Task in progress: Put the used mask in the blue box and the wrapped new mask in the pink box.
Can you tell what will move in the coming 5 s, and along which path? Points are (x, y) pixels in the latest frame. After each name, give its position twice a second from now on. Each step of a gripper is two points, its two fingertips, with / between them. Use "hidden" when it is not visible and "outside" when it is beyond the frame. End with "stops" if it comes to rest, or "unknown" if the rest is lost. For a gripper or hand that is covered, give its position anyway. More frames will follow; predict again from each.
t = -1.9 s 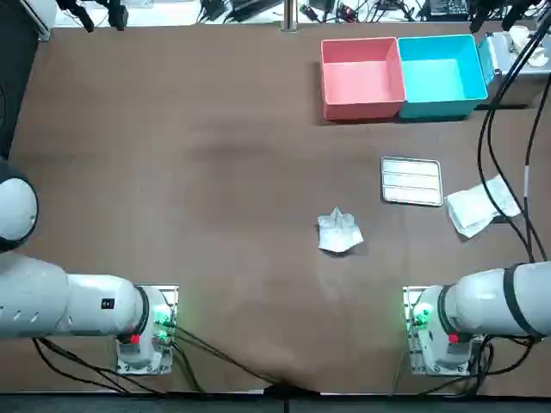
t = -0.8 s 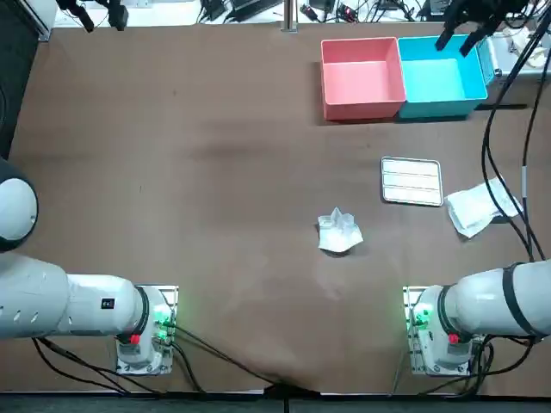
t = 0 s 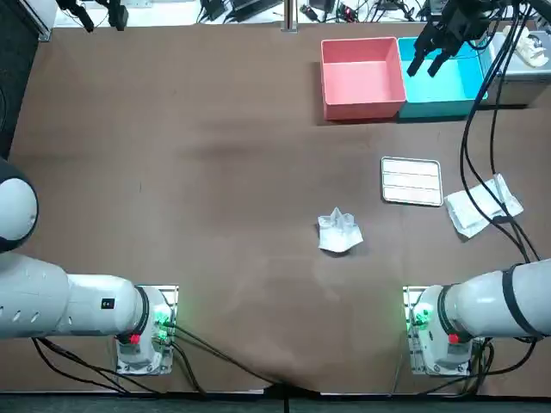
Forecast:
crumpled white mask: (339, 232) (339, 232) (339, 232) (339, 232) (339, 232) (339, 232) (339, 232) (339, 232) (339, 232) (339, 230) (351, 186)
right gripper: (410, 75)/(430, 76) (396, 99)/(414, 96) (392, 110)/(410, 106) (381, 123)/(396, 120) (358, 154)/(373, 145) (339, 183)/(353, 171) (337, 208)/(351, 193) (338, 221)/(352, 206) (343, 225)/(352, 213) (347, 225)/(350, 220) (360, 182)/(363, 178)

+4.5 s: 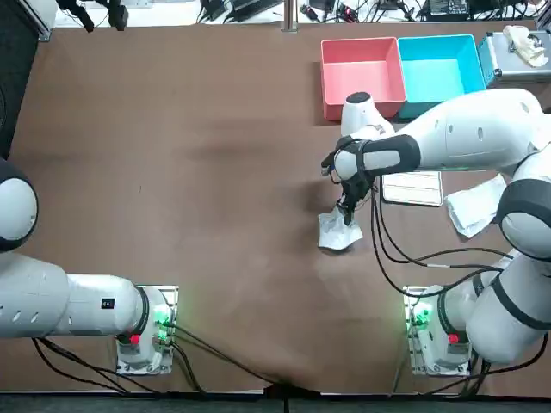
crumpled white mask: (339, 230) (351, 186) (363, 142) (384, 96) (410, 65) (428, 55) (441, 51) (441, 55) (440, 68) (439, 82) (438, 81)
right gripper: (347, 225)/(350, 220) (360, 182)/(363, 178) (374, 140)/(377, 136) (397, 98)/(399, 95) (423, 70)/(426, 68) (440, 60)/(443, 59) (452, 56)/(454, 56) (450, 60)/(453, 60) (449, 66)/(458, 69) (450, 64)/(471, 67) (451, 95)/(474, 91)

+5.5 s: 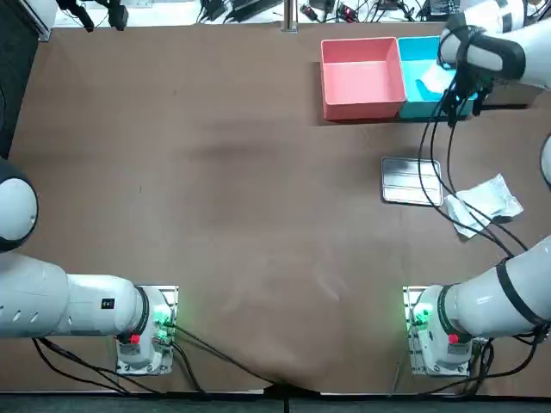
plastic-wrapped mask: (483, 206) (483, 206) (483, 206) (483, 206) (483, 206) (483, 206) (483, 206) (484, 206) (487, 205) (490, 201) (495, 191)
right gripper: (451, 126)/(476, 115) (468, 156)/(494, 149) (488, 170)/(514, 164) (475, 171)/(501, 166) (453, 188)/(478, 183) (450, 200)/(473, 193) (451, 210)/(473, 201) (452, 219)/(472, 208) (456, 220)/(468, 213) (463, 213)/(469, 208) (481, 191)/(487, 188)

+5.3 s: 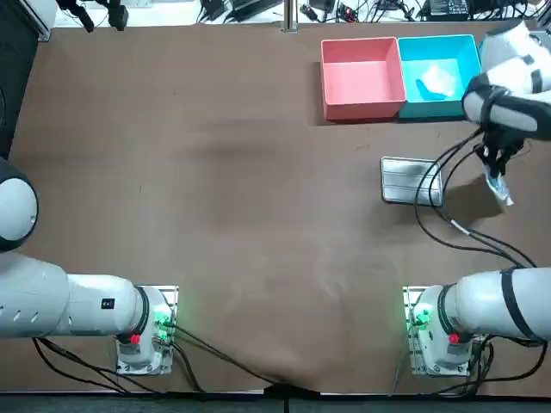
plastic-wrapped mask: (498, 183) (475, 123) (431, 73) (399, 64) (377, 71) (368, 75) (365, 86) stops
right gripper: (494, 177)/(501, 175) (474, 115)/(482, 113) (429, 64)/(436, 62) (396, 55)/(403, 54) (372, 62)/(379, 62) (364, 69)/(375, 72) (360, 49)/(381, 54) outside outside (425, 19)/(454, 20) (459, 24)/(491, 26)

